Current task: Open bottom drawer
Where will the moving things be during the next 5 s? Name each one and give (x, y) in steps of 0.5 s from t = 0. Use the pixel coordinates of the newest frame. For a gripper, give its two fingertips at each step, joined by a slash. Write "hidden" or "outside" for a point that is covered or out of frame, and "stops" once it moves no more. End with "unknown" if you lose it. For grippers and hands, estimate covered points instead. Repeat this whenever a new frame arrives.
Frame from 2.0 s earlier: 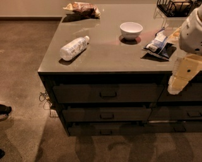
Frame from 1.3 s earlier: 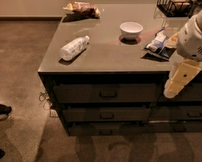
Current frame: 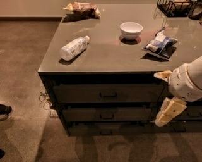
robot gripper: (154, 75)/(158, 124) (154, 75)/(158, 126) (152, 85)/(155, 133) (148, 99)/(151, 143) (144, 112)/(147, 154) (138, 119)/(143, 158) (130, 128)/(135, 161) (126, 132)/(132, 161) (126, 132)/(130, 161) (126, 129)/(129, 158) (126, 128)/(128, 157)

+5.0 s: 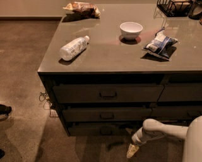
dark gray drawer with black handle: (106, 129) (106, 129) (106, 129) (106, 129) (106, 129) (106, 129) (106, 129) (106, 131) (106, 133) (106, 136) (106, 138)
robot gripper: (126, 128)/(128, 157) (126, 127)/(129, 154) (125, 125)/(128, 151) (124, 124)/(126, 149) (124, 123)/(124, 146) (123, 122)/(123, 143) (121, 123)/(120, 137) (121, 127)/(120, 136) (121, 131)/(121, 140) (121, 137)/(121, 146) (121, 140)/(121, 149)

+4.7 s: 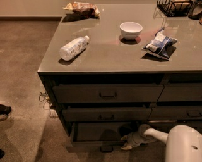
dark gray drawer with black handle: (106, 137) (106, 138) (106, 139) (106, 140) (106, 141) stops
robot gripper: (121, 139)/(121, 148) (121, 140)/(121, 149) (121, 141)/(121, 151) (122, 143)/(122, 153) (122, 145)/(122, 154) (122, 146)/(122, 155) (122, 146)/(123, 157) (122, 143)/(125, 161) (125, 139)/(128, 161) (130, 136)/(132, 161) (137, 132)/(138, 161)

